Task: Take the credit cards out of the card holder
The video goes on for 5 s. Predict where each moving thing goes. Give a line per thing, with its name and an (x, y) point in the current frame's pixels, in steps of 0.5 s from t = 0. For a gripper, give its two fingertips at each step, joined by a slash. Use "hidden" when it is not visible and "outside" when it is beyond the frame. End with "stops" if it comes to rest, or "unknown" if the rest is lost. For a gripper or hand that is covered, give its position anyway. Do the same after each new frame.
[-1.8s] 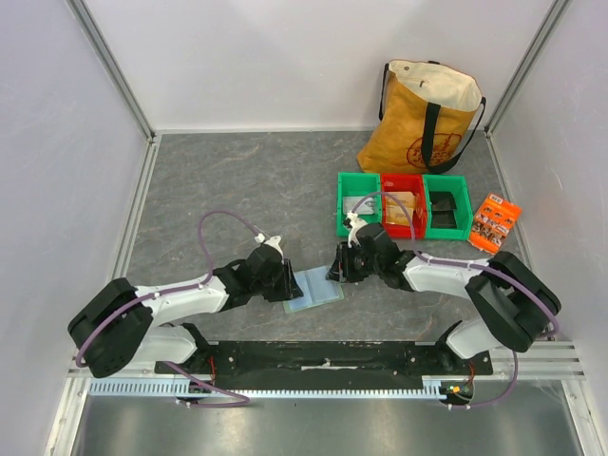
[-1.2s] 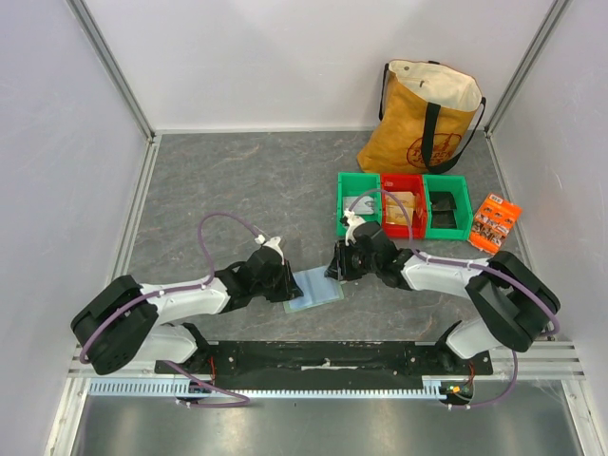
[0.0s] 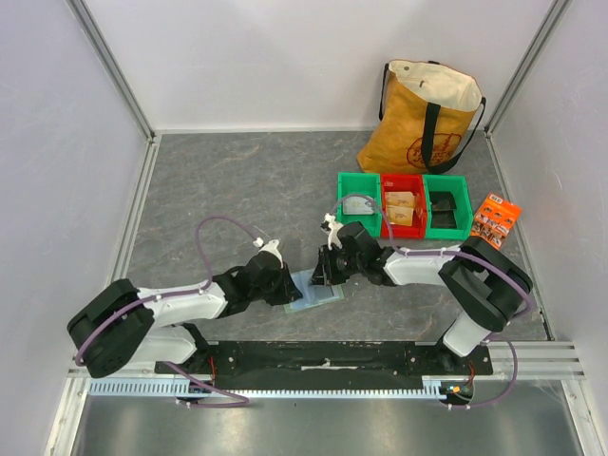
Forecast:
robot's left gripper: (300, 295)/(301, 295) (284, 293)/(289, 292) (287, 288)/(296, 286) (283, 301)/(291, 299) (286, 300)/(292, 299) (286, 300)/(292, 299) (287, 300)/(292, 299) (287, 300)/(293, 299) (284, 302)/(291, 300) (282, 297)/(291, 296) (289, 286)/(296, 286)
robot's right gripper: (310, 283)/(312, 283) (287, 285)/(290, 284) (310, 254)/(323, 249) (321, 275)/(331, 272) (320, 278)/(330, 275) (323, 277)/(332, 274) (322, 279)/(328, 277) (308, 283)/(314, 281) (290, 288)/(295, 286) (312, 270)/(327, 265) (331, 287)/(343, 283)

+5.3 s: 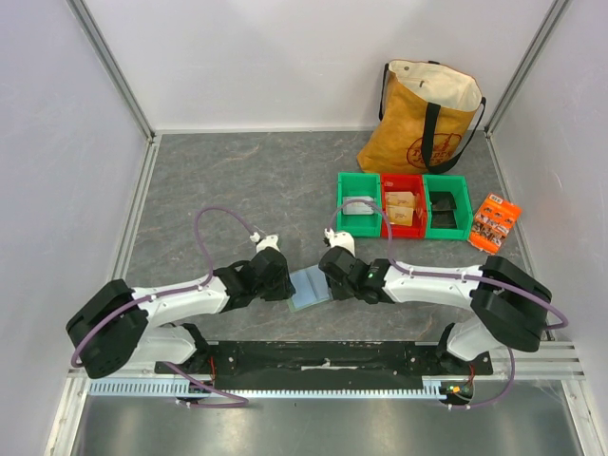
robot's left gripper: (288, 290)/(294, 290) (289, 290)/(294, 290) (289, 290)/(295, 290) (290, 290)/(295, 290) (285, 285)/(296, 284) (288, 272)/(295, 271) (291, 284)/(294, 284) (288, 292)/(291, 291) (288, 292)/(292, 291) (288, 292)/(292, 291) (283, 293)/(289, 292)
robot's right gripper: (330, 290)/(339, 287) (329, 290)/(336, 288) (329, 290)/(329, 290) (314, 291)/(314, 291) (303, 295)/(305, 295) (295, 306)/(304, 301) (314, 285)/(329, 279) (326, 292)/(340, 287) (329, 291)/(333, 289) (323, 289)/(323, 289) (304, 302)/(304, 302)

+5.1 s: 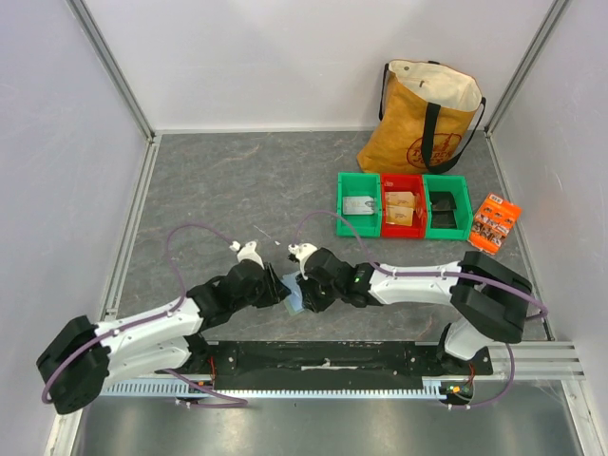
robot's right gripper: (304, 305)/(305, 304) (305, 300)/(316, 291) (322, 287)/(336, 280) (325, 289)/(334, 285) (328, 286)/(331, 285) (329, 289)/(335, 287) (330, 292)/(338, 289) (328, 292)/(335, 290) (330, 290)/(330, 290) (326, 284)/(326, 284) (335, 286)/(341, 285)

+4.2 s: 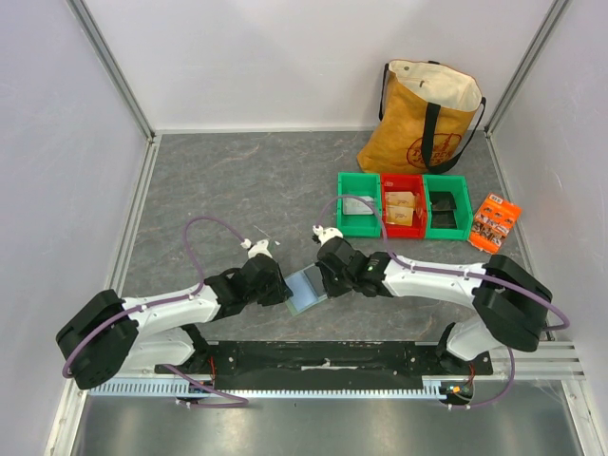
robot's right gripper: (325, 287)/(325, 287) (333, 282)/(335, 282) (327, 282)/(336, 279) (321, 282)/(331, 278) (321, 283)/(327, 280) (307, 283)/(315, 278) (302, 293)/(309, 289) (309, 287)/(314, 284) (311, 287)/(312, 286) stops

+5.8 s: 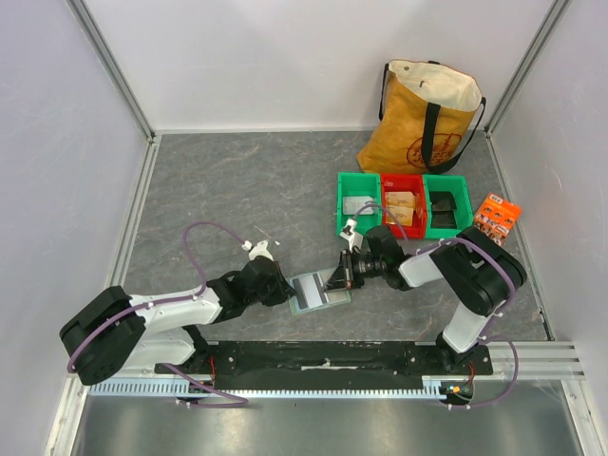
white credit card: (312, 290) (312, 290) (312, 290) (312, 290) (312, 290) (312, 290) (315, 289) (318, 288) (318, 288) (328, 284) (341, 270)
robot's right gripper: (324, 290)/(324, 290) (324, 289)/(324, 289) (322, 289)/(322, 289) (321, 287)/(322, 287) (320, 286)/(320, 286) (322, 287)/(322, 287) (326, 286)/(326, 286) (329, 286)/(329, 286) (324, 287)/(324, 287) (335, 281)/(335, 281) (347, 268)/(347, 268)

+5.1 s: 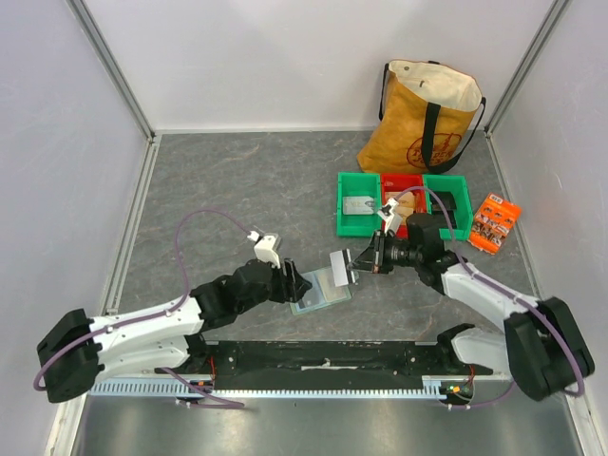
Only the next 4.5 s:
white credit card: (342, 268) (346, 259) (348, 255) (349, 254) (347, 252) (336, 254) (323, 259) (328, 254) (337, 241) (366, 206)
robot's left gripper: (295, 281)/(310, 283) (323, 269)/(341, 290) (349, 260)/(358, 273) (354, 262)/(358, 267) (351, 263)/(351, 263) (309, 250)/(309, 250) (316, 256)/(316, 256) (320, 253)/(320, 253) (299, 253)/(310, 252) (241, 252)/(264, 245)
robot's right gripper: (348, 267)/(348, 267) (352, 259)/(352, 259) (354, 257)/(354, 257) (355, 256)/(355, 256) (357, 251)/(360, 253) (358, 237)/(364, 235) (347, 250)/(351, 247) (341, 253)/(342, 253) (350, 236)/(350, 236) (375, 205)/(375, 205)

